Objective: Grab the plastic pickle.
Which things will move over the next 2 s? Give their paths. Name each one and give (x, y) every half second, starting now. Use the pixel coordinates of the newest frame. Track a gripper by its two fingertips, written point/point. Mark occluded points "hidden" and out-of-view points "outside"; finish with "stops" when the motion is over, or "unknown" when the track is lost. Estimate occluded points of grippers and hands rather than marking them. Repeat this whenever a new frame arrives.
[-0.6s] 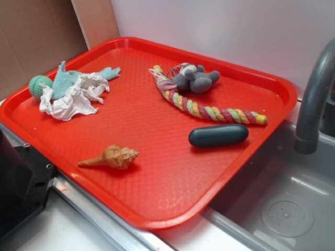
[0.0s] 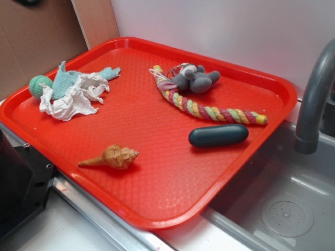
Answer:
robot gripper: outside (116, 89)/(67, 37) (160, 142)/(123, 91) (187, 149)/(156, 104) (214, 156)/(189, 117)

